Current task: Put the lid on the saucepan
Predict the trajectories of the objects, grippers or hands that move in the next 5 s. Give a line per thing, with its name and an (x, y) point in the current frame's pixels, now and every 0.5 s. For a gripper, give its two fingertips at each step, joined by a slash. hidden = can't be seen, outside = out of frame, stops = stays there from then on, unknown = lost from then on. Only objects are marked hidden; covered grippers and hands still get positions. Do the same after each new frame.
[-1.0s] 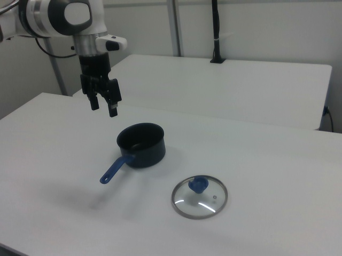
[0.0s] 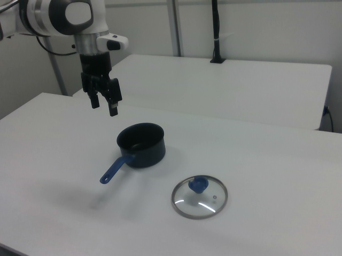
glass lid with blue knob: (199, 196) (199, 196) (199, 196) (199, 196) (199, 196) (198, 197) (197, 198) (198, 175) (176, 148) (150, 133) (144, 134)
gripper: (114, 115)/(98, 108) (128, 119)/(112, 111) (178, 147)/(160, 136) (203, 174)/(185, 162) (213, 189)/(193, 177) (214, 191)/(195, 181) (207, 192)/(193, 185) (210, 177)/(196, 169) (183, 140)/(172, 133) (144, 123)/(135, 117) (142, 131)/(133, 125)

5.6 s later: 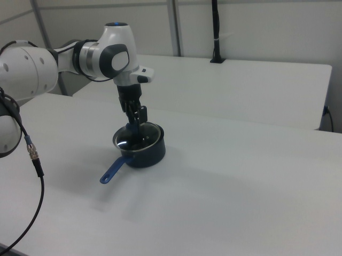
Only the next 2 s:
gripper: (142, 131)/(134, 125) (144, 129)/(136, 123) (146, 130)/(136, 123) (146, 122)/(133, 113) (126, 111)/(109, 103)

